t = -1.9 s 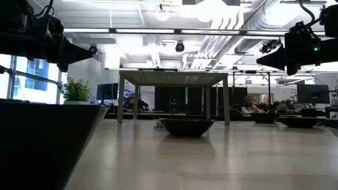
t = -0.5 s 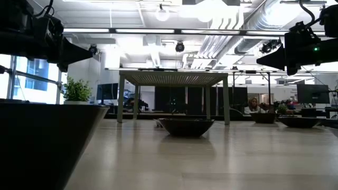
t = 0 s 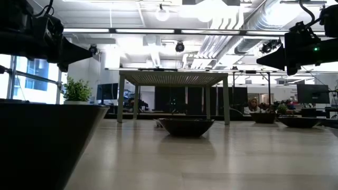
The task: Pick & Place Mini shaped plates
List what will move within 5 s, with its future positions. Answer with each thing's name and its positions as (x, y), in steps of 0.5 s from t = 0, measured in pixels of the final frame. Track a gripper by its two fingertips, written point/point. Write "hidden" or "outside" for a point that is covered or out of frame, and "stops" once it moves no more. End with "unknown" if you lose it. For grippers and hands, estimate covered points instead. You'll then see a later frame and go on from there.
shallow black mini plate: (299, 122) (299, 122) (299, 122) (299, 122) (299, 122) (299, 122) (299, 122) (303, 116) (301, 98) (243, 52) (196, 51)
robot's left gripper: (93, 57)/(93, 57) (94, 36)/(94, 36) (102, 40)/(102, 40) (103, 44)/(103, 44) (102, 47)/(102, 46) (102, 49)/(102, 49) (102, 49)/(102, 49) (102, 49)/(102, 49) (102, 49)/(102, 49) (102, 49)/(102, 49) (100, 54)/(100, 54)
robot's right gripper: (257, 62)/(257, 62) (257, 62)/(257, 62) (263, 33)/(263, 33) (263, 45)/(263, 45) (282, 91)/(283, 92) (285, 108)/(286, 109) (287, 121)/(289, 120) (291, 119)/(291, 119) (294, 91)/(294, 91) (228, 32)/(228, 32) (201, 55)/(200, 55)

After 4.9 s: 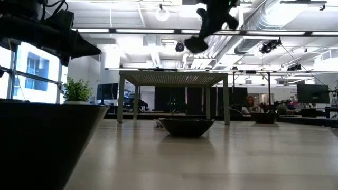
shallow black mini plate: (196, 45) (196, 66) hidden hidden hidden hidden hidden hidden hidden hidden hidden
robot's left gripper: (101, 52)/(101, 52) (100, 55)/(100, 55) (100, 56)/(100, 56) (101, 52)/(101, 52) (103, 51)/(103, 51) (109, 48)/(109, 48) (100, 67)/(100, 67) (82, 96)/(85, 95) (79, 108)/(86, 107) (76, 118)/(84, 117) (82, 114)/(83, 114)
robot's right gripper: (200, 43)/(199, 43) (203, 67)/(203, 67) (204, 77)/(204, 76) (203, 63)/(200, 59) (217, 40)/(217, 41) (227, 51)/(227, 52) (227, 52)/(227, 52) (226, 53)/(227, 53) (226, 52)/(226, 52) stops

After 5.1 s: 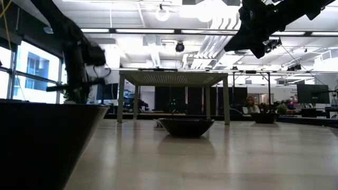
small flat dark plate: hidden (121, 51) (141, 63) (152, 70) hidden hidden hidden hidden hidden hidden hidden
robot's left gripper: (84, 107)/(85, 107) (116, 50)/(116, 50) (147, 67)/(147, 67) (145, 71)/(146, 70) (147, 73)/(148, 73) (155, 66)/(156, 65) (153, 41)/(153, 41) (129, 35)/(129, 35) (123, 43)/(123, 43) stops
robot's right gripper: (224, 51)/(225, 51) (225, 51)/(225, 51) (225, 51)/(225, 51) (225, 51)/(225, 51) (224, 51)/(225, 51) (224, 51)/(225, 51) (230, 48)/(230, 48) outside outside outside outside

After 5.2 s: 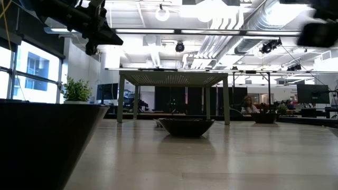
black square mini dish: hidden (214, 24) (199, 63) (199, 66) stops
small grey shaped plate: (337, 132) (337, 132) (337, 132) (337, 132) (337, 132) (337, 132) (337, 132) (337, 132) (337, 132) (337, 132) (324, 121)
robot's right gripper: outside (209, 35)/(210, 36) (214, 63)/(215, 63) (211, 66)/(213, 67) (215, 48)/(217, 49) (230, 30)/(230, 30) (294, 41)/(293, 43) outside outside outside outside

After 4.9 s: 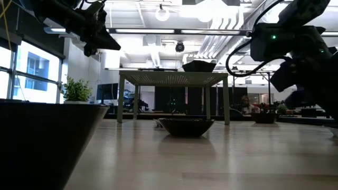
small grey shaped plate: (336, 130) (277, 84) (218, 38) (168, 24) (156, 54) (161, 68) hidden hidden hidden hidden hidden
robot's right gripper: outside outside (248, 25)/(248, 26) (174, 26)/(174, 26) (165, 56)/(165, 56) (166, 68)/(166, 68) (165, 66)/(166, 68) (167, 54)/(168, 55) (168, 51)/(168, 52) (164, 65)/(167, 68) (166, 70)/(167, 71)

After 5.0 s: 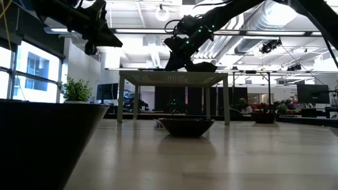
small grey shaped plate: hidden hidden (157, 61) (157, 69) hidden hidden hidden hidden hidden hidden hidden
robot's left gripper: (122, 45)/(122, 45) (122, 46)/(122, 46) (122, 46)/(122, 46) (122, 46)/(122, 46) (122, 46)/(122, 46) (123, 47)/(123, 47) (126, 52)/(126, 52) (122, 56)/(122, 56) (105, 66)/(105, 66) (84, 88)/(84, 88) (72, 110)/(71, 108)
robot's right gripper: (166, 70)/(167, 71) (164, 72)/(165, 72) (167, 55)/(167, 55) (166, 63)/(166, 63) (164, 60)/(166, 62) (173, 39)/(173, 39) (165, 28)/(165, 28) (190, 23)/(190, 23) (225, 14)/(225, 14) (228, 20)/(228, 20) (228, 19)/(228, 19)

